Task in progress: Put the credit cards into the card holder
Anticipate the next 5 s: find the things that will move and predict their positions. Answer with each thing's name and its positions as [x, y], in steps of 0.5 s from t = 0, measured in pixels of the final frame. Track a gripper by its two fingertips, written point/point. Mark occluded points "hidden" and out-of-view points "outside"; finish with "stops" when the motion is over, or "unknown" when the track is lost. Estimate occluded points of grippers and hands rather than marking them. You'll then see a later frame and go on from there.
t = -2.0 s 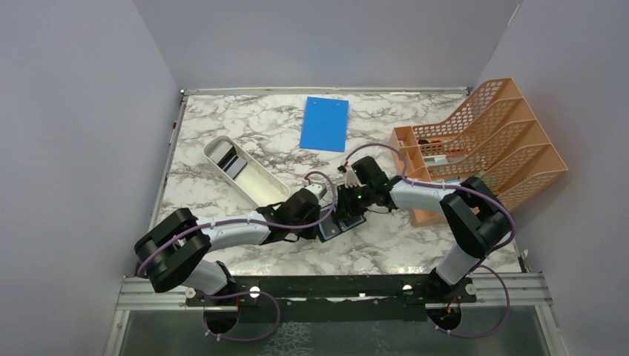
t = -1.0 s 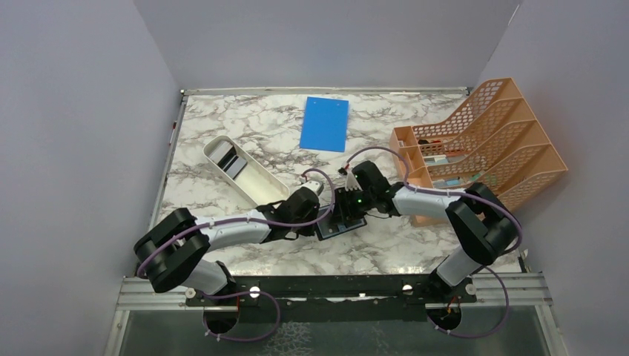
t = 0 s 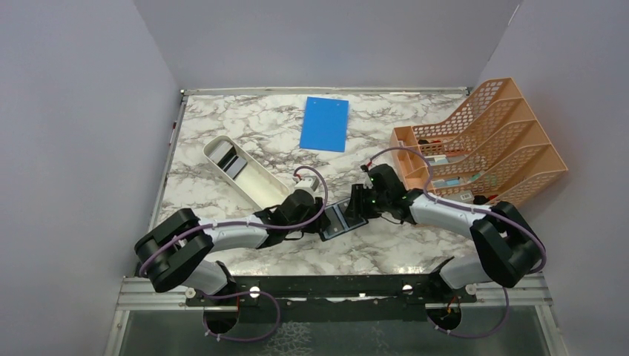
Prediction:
robot's left gripper: [322, 221]/[330, 222] [326, 219]/[334, 219] [329, 216]/[337, 217] [323, 218]/[334, 219] [318, 216]/[328, 218] [318, 211]/[328, 212] [325, 213]/[335, 214] [333, 211]/[342, 212] [337, 212]/[346, 213] [346, 214]/[353, 215] [355, 218]/[363, 220]
robot's right gripper: [345, 216]/[354, 215] [349, 229]/[356, 229] [353, 219]/[356, 219] [352, 207]/[362, 207] [355, 228]/[363, 228] [345, 219]/[348, 219] [339, 219]/[341, 220] [339, 219]/[341, 219] [345, 216]/[347, 216] [349, 212]/[354, 213] [368, 212]/[374, 213]

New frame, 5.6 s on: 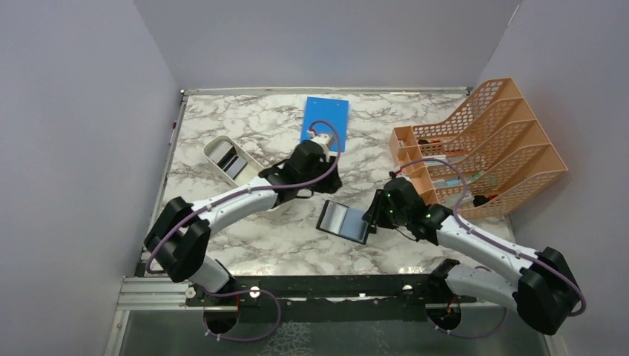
robot's left gripper: [330, 181]/[340, 183] [245, 156]/[258, 154] [227, 154]/[240, 156] [222, 149]/[236, 154] [219, 151]/[226, 154] [224, 152]/[225, 152] [227, 144]/[227, 144] [228, 145]/[228, 145] [231, 155]/[231, 155] [229, 153]/[229, 153] [229, 148]/[229, 148]

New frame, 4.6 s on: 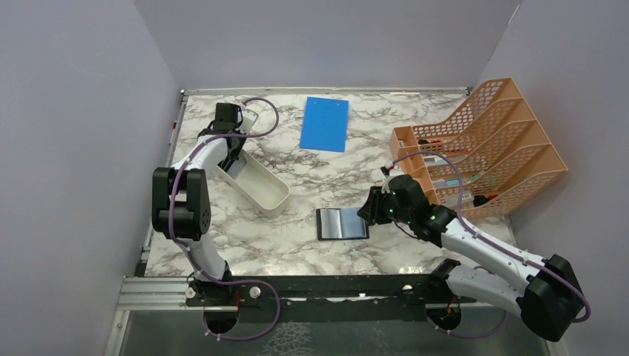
black credit card: hidden hidden hidden hidden hidden [272, 148] hidden hidden hidden [237, 171] [237, 171]
robot's left gripper: [229, 153]/[229, 153] [229, 146]/[229, 146] [229, 130]/[229, 130] [240, 133]/[240, 133] [262, 139]/[262, 139] [260, 141]/[260, 141] [234, 151]/[234, 151] [231, 158]/[231, 158] [231, 153]/[231, 153] [219, 144]/[233, 150] [213, 143]/[229, 155]

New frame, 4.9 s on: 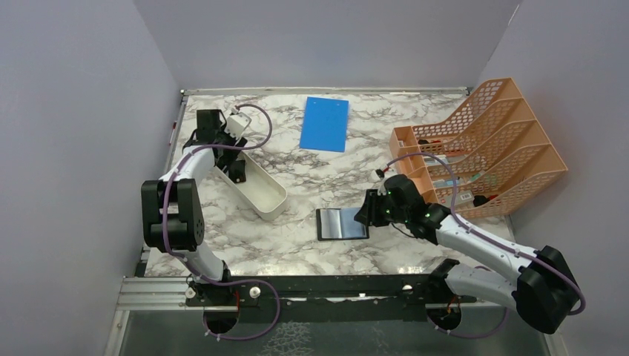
black credit card: hidden hidden hidden hidden hidden hidden hidden hidden [289, 162] [316, 200] [331, 215]
robot's left gripper: [213, 143]/[229, 155] [214, 148]/[229, 160] [214, 144]/[226, 156] [219, 146]/[225, 153] [219, 146]/[224, 151] [224, 151]/[224, 151] [227, 139]/[227, 139] [240, 114]/[240, 114] [291, 166]/[291, 166] [313, 198]/[313, 198] [331, 215]/[331, 215]

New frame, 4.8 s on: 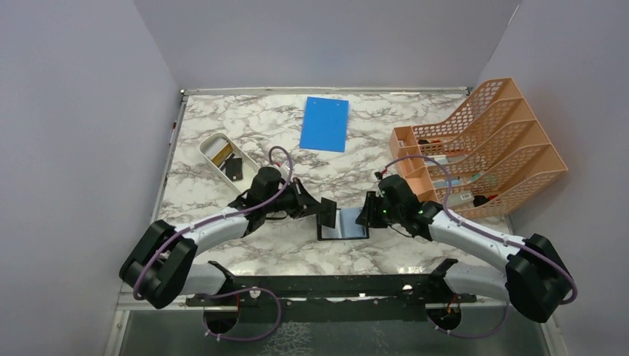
black credit card: [328, 213] [334, 217] [335, 221] [334, 224] [334, 225] [337, 224] stops
robot's left gripper: [325, 207]/[325, 207] [333, 213]/[333, 213] [334, 216]/[334, 216] [333, 220]/[333, 220] [332, 221]/[332, 221] [334, 218]/[334, 218] [338, 217]/[338, 217] [338, 215]/[338, 215] [337, 218]/[341, 216] [336, 220]/[340, 217] [334, 215]/[340, 213]

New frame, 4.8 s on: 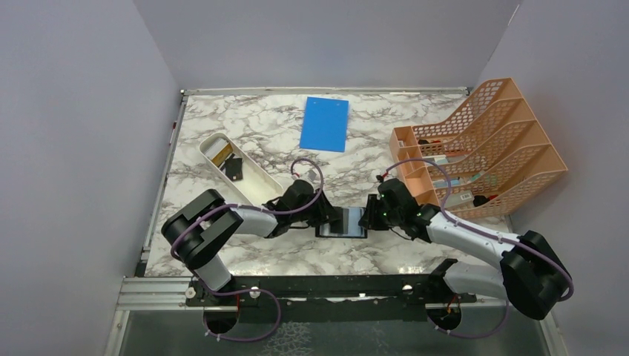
black credit card: [337, 220] [339, 220] [341, 221] [344, 221] [349, 222] stops
robot's left gripper: [335, 217]/[340, 215] [335, 216]/[342, 214] [340, 218]/[347, 216] [342, 218]/[349, 217] [346, 218]/[352, 217] [347, 217]/[353, 216] [348, 221]/[354, 220] [349, 222]/[352, 221] [348, 222]/[354, 221] [335, 208]/[344, 208] [312, 212]/[324, 212]
robot's right gripper: [360, 222]/[365, 223] [360, 224]/[365, 224] [359, 224]/[364, 224] [365, 224]/[370, 224] [362, 226]/[367, 227] [362, 226]/[367, 227] [369, 227]/[371, 228] [371, 226]/[373, 227] [368, 225]/[370, 225] [372, 211]/[378, 212] [379, 214]/[380, 214]

